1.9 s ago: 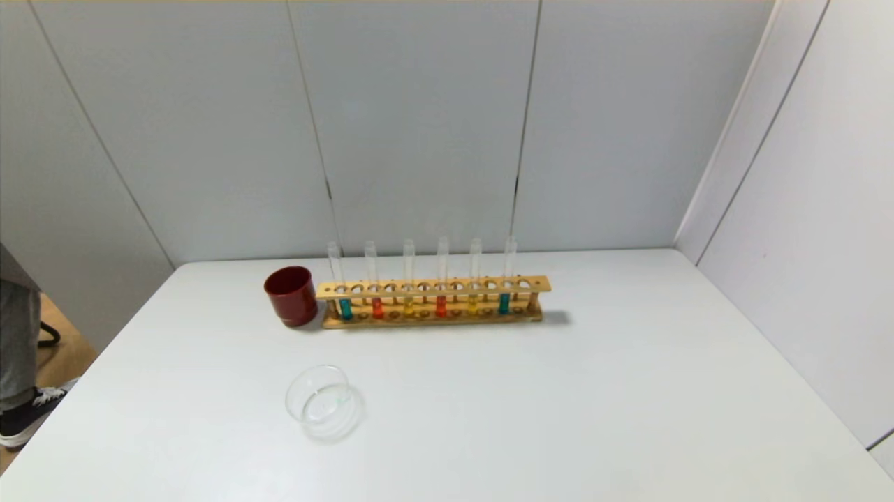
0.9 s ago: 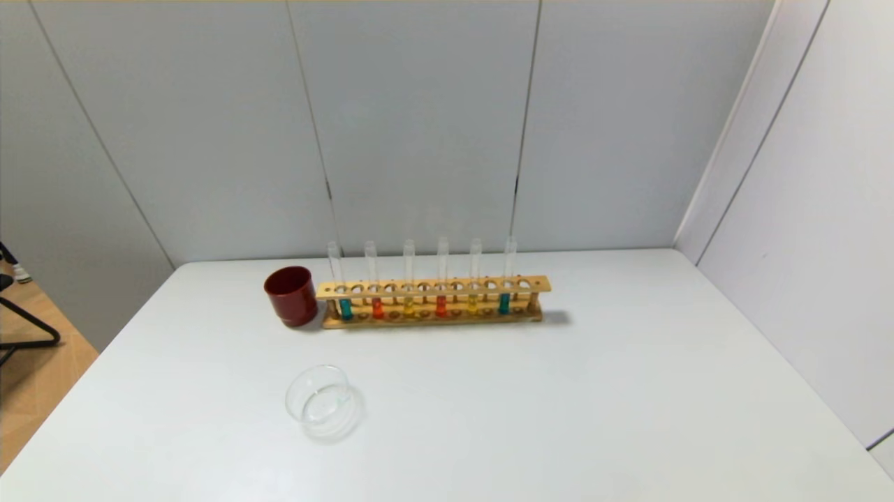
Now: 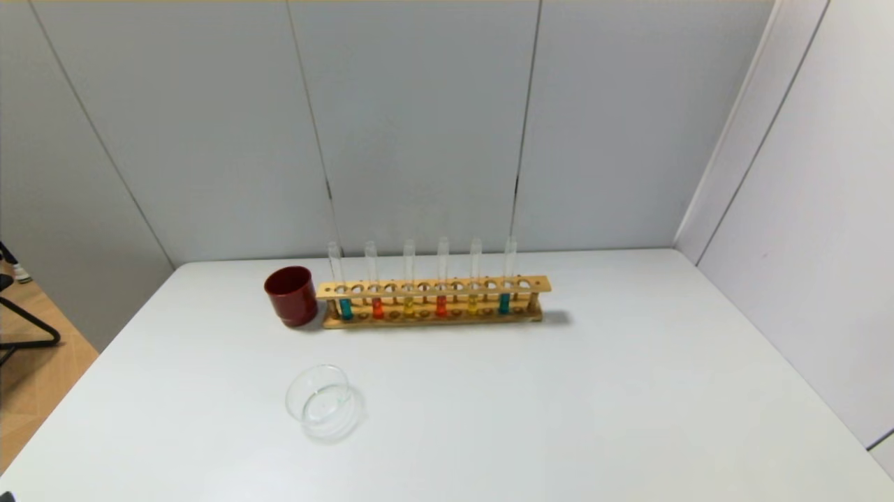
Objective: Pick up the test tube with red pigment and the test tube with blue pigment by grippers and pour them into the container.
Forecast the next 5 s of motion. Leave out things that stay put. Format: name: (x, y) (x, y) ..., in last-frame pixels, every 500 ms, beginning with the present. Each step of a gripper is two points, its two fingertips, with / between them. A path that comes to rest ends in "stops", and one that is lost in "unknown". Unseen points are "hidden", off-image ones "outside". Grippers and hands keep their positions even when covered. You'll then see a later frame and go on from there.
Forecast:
test tube with blue liquid: (339, 280) (339, 280) (339, 280) (339, 280) (339, 280) (339, 280) (339, 280) (339, 280) (338, 275) (324, 253) (296, 217)
robot's left gripper: outside outside/(100, 327) (162, 256)/(235, 264) (250, 255)/(305, 258) (291, 262)/(341, 264) (306, 261)/(353, 263) (314, 262)/(359, 265) (333, 267)/(350, 269) (337, 267)/(345, 268) (331, 231)/(339, 232) (310, 186)/(319, 187)

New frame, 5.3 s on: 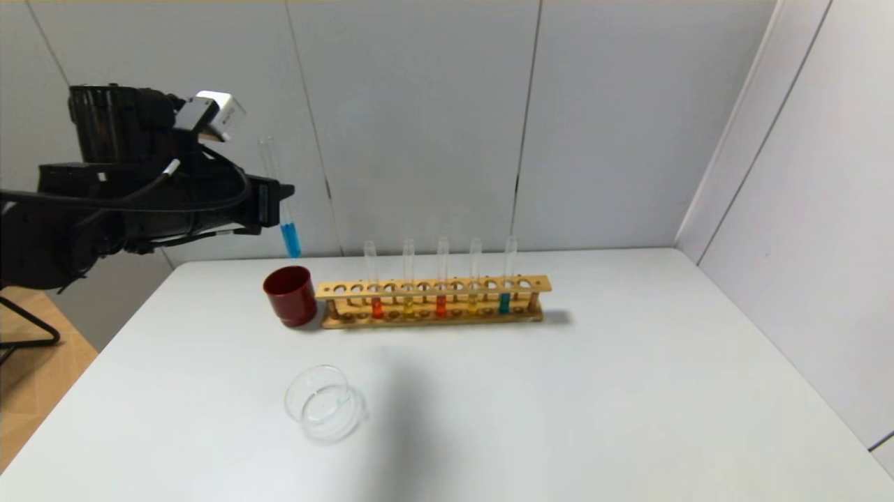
test tube with blue liquid: (281, 198) (218, 237) (203, 270) (225, 284) (234, 291) (235, 305) (235, 322) (243, 321) (254, 330) (261, 335) (264, 337)
robot's left gripper: (278, 180)/(288, 182) (192, 221)/(203, 223) (204, 251)/(213, 257) (229, 268)/(236, 278) (242, 275)/(247, 286) (241, 298)/(244, 310) (243, 311)/(245, 322) (252, 311)/(253, 322) (272, 326)/(272, 336) stops

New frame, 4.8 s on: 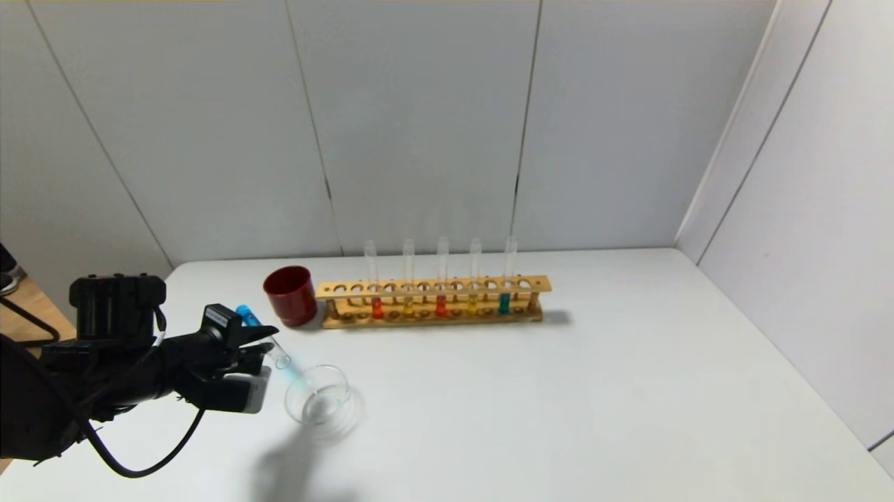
test tube with blue liquid: (263, 336) (267, 337) (272, 336) (275, 332) (278, 335) (283, 332) (285, 333) (287, 330) (289, 326) (291, 322) (291, 318)
robot's left gripper: (273, 331)/(271, 341) (277, 332)/(274, 342) (283, 335)/(280, 344) (285, 329)/(281, 338) (289, 333)/(285, 342) (292, 329)/(288, 337) (293, 332)/(288, 340) (293, 327)/(288, 335) (302, 324)/(297, 331) (302, 323)/(297, 329) (301, 317)/(295, 323)

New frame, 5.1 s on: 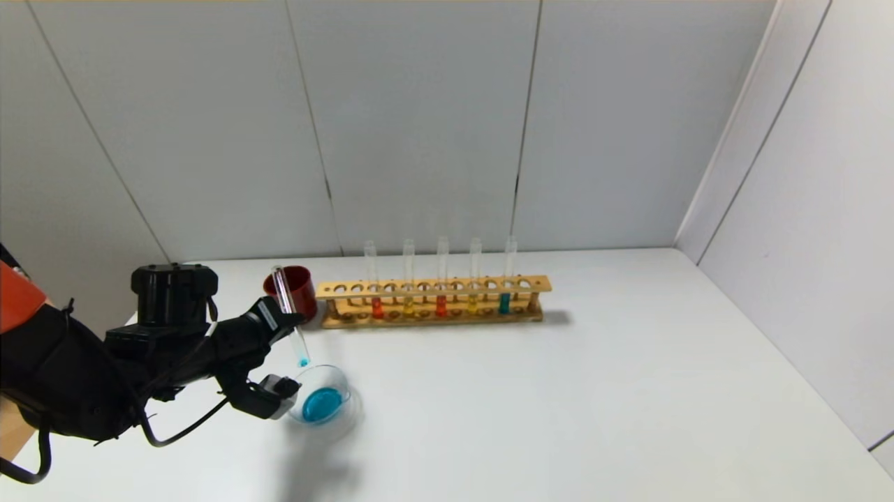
test tube with blue liquid: (291, 317) (288, 309) (286, 306) (288, 306) (292, 303) (281, 286) (262, 260) (243, 235) (245, 223) (259, 220) (274, 233)
robot's left gripper: (300, 317)/(295, 323) (298, 314)/(292, 319) (294, 310)/(288, 316) (298, 311)/(292, 315) (302, 306)/(295, 310) (290, 299)/(283, 304) (274, 250)/(274, 260) (251, 191)/(260, 199) (235, 207)/(245, 209) (254, 203)/(264, 204) (276, 220)/(284, 221)

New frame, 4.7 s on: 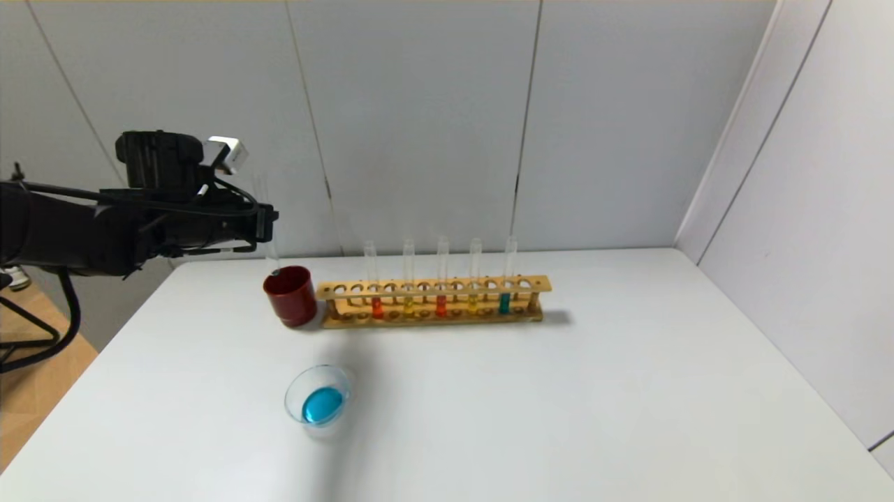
test tube with blue liquid: (267, 223) (277, 238) (288, 253) (293, 264) (296, 271) stops
robot's left gripper: (263, 207)/(272, 208) (280, 223)/(288, 224) (287, 237)/(295, 238) (291, 246)/(299, 248) (274, 241)/(312, 246) (248, 206)/(303, 220) (249, 246)/(309, 265) (300, 261)/(360, 275) (329, 268)/(385, 280) (341, 262)/(393, 272) (344, 263)/(393, 272)

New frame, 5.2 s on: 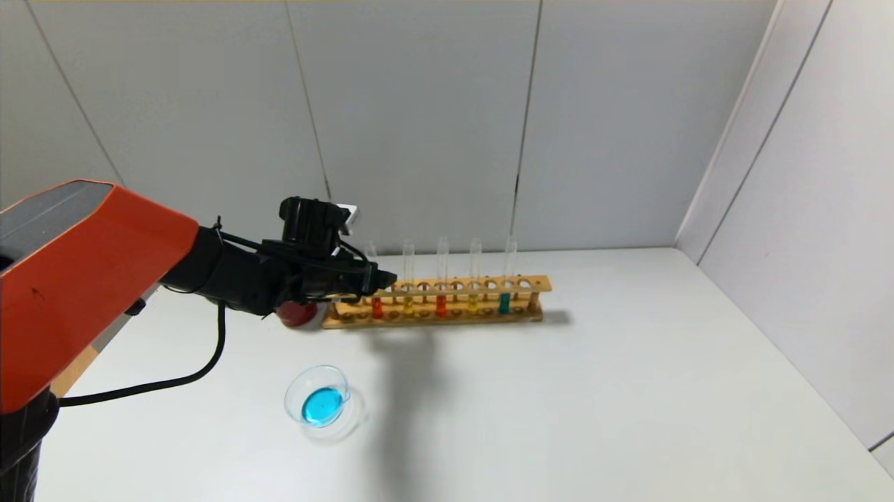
test tube with red liquid: (374, 280) (374, 280) (374, 279) (373, 258) (355, 227) (327, 195) (295, 220) (262, 260) (229, 300) (224, 323) (229, 328)
robot's left gripper: (345, 263)/(394, 271) (354, 264)/(391, 270) (373, 268)/(381, 269) (376, 250)/(384, 252) (371, 205)/(379, 207) (344, 166)/(353, 170) (285, 186)/(293, 193) (264, 243)/(268, 255) (241, 287)/(241, 301) (234, 313)/(232, 327) (248, 308)/(245, 321)

